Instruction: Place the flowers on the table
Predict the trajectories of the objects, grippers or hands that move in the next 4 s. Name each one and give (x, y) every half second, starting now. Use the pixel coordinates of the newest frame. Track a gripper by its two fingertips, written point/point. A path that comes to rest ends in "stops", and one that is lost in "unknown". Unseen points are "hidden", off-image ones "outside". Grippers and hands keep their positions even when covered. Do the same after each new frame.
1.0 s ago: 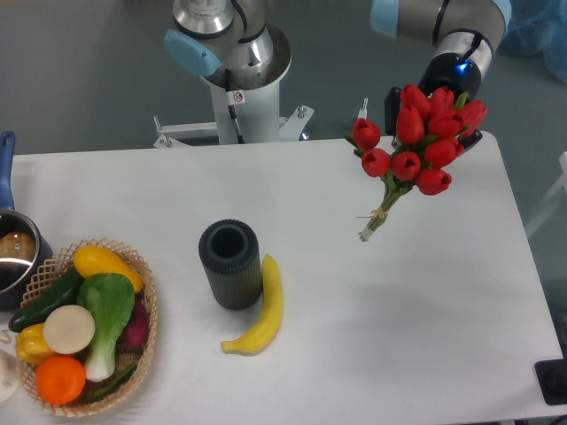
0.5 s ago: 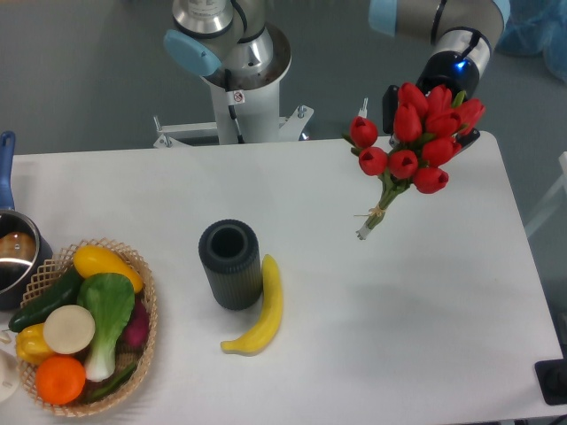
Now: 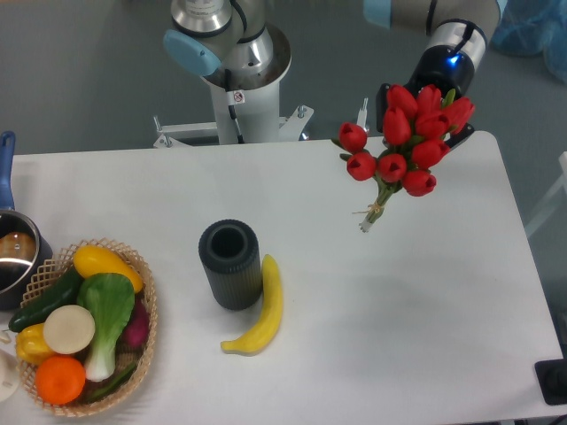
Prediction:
red tulip bouquet: (401, 151) (389, 164) (379, 208) (370, 251) (368, 303) (369, 325) (374, 331) stops
gripper: (412, 173)/(388, 161) (396, 182)/(375, 173) (399, 195)/(379, 189) (396, 226)/(377, 220) (386, 292)/(369, 284) (388, 319)/(371, 310) (387, 324)/(370, 315) (423, 321)/(376, 299) (470, 279)/(416, 262)

